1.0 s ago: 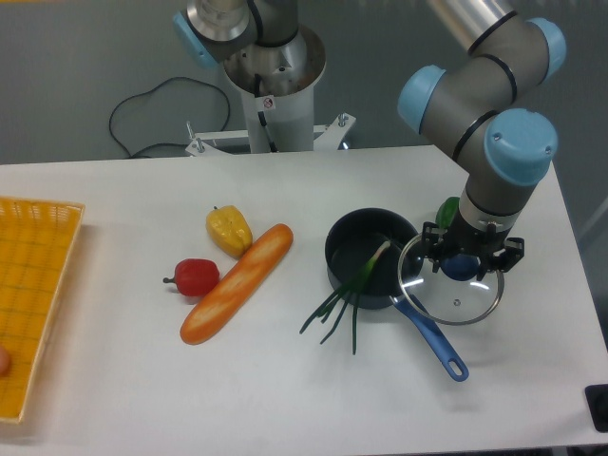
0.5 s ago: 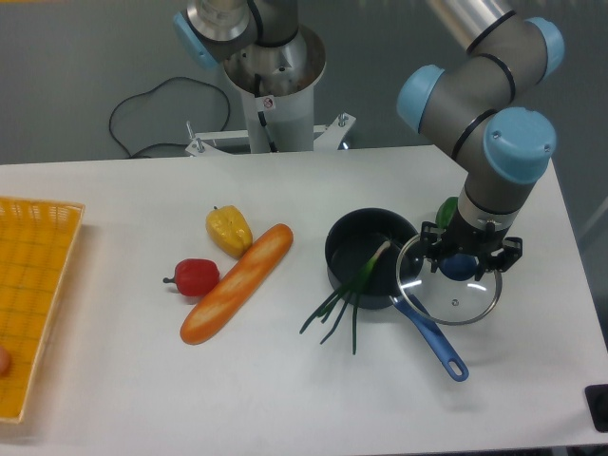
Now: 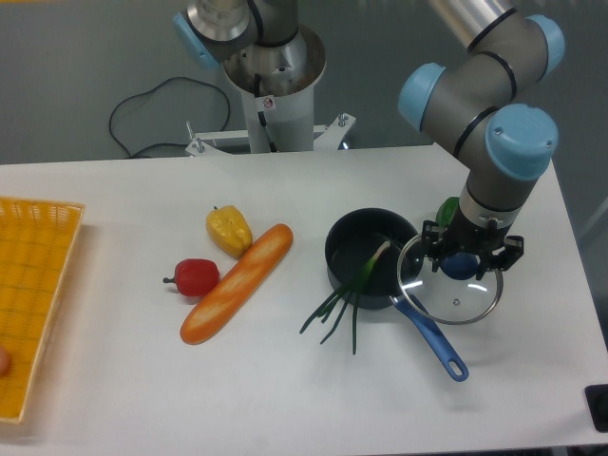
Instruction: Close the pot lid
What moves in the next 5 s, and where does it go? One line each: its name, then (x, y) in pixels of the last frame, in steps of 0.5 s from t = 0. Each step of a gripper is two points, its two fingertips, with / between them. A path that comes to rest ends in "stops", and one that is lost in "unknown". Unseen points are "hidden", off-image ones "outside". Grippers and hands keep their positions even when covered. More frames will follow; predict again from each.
glass lid with blue knob: (450, 278) (444, 280) (425, 278) (404, 272) (380, 265) (361, 259) (357, 255) (357, 253) stops
gripper: (475, 274)/(440, 268) (468, 277)/(433, 270) (450, 273)/(415, 266) (431, 273)/(397, 264) (404, 264)/(371, 254) (383, 257)/(352, 247) (380, 253)/(349, 243) (382, 251)/(351, 241) (381, 252)/(351, 241) (380, 251)/(349, 241) (375, 250)/(345, 240)

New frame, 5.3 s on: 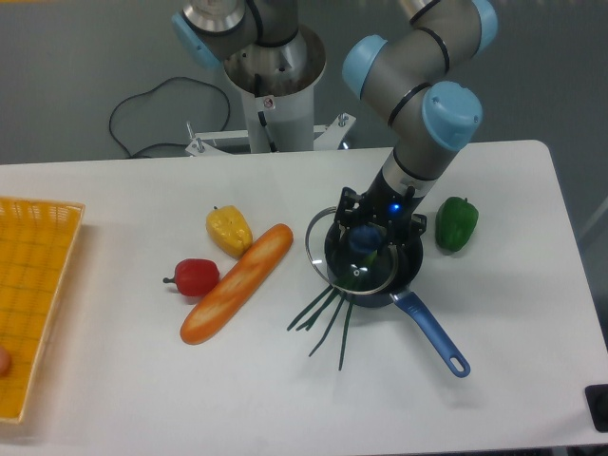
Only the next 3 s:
glass lid with blue knob: (352, 250) (359, 252) (365, 254) stops
gripper: (376, 250)/(346, 239) (380, 251)/(349, 240) (390, 251)/(346, 236) (404, 252)/(355, 236) (446, 248)/(393, 231) (485, 237)/(436, 210) (533, 204)/(490, 173)

